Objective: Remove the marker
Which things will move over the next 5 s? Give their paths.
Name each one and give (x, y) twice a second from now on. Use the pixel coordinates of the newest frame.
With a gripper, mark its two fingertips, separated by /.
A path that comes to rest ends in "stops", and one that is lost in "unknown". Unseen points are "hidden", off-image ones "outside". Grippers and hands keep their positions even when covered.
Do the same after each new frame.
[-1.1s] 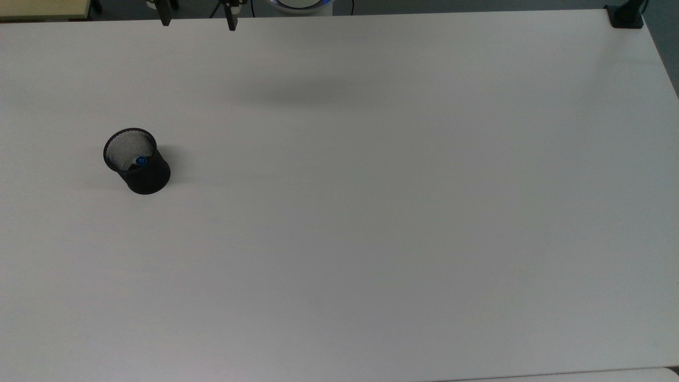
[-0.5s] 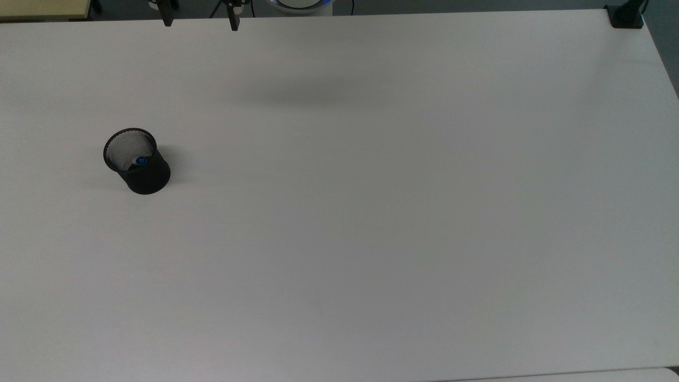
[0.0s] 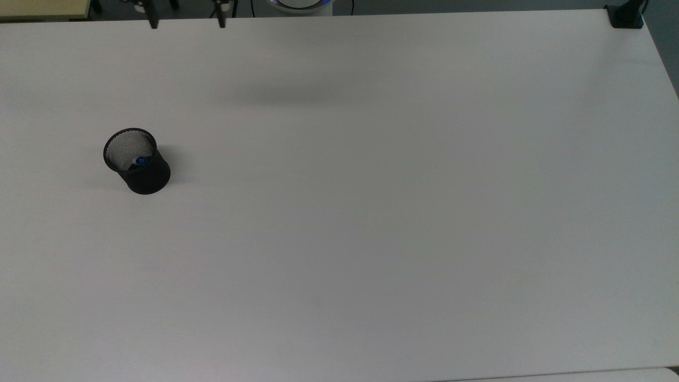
blue and white marker: (139, 163) (139, 163) (139, 163) (139, 163) (141, 163) (141, 161) (130, 140) (163, 116) (224, 112) (251, 162) (259, 181)
gripper: (158, 25)/(219, 24) (103, 43)/(163, 34) (83, 107)/(139, 103) (100, 142)/(152, 140) (126, 169)/(157, 168) (136, 171)/(147, 170) (117, 150)/(130, 149) (134, 72)/(147, 70) (209, 128)/(219, 127) (236, 183)/(246, 183) (252, 216)/(261, 216)

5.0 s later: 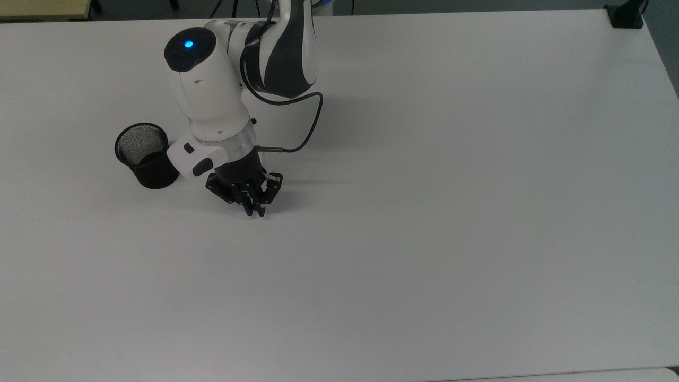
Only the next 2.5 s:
gripper: (251, 216)/(261, 216) (238, 215)/(272, 215) (217, 168)/(270, 164) (193, 31)/(251, 31) outside (193, 14)/(253, 16)

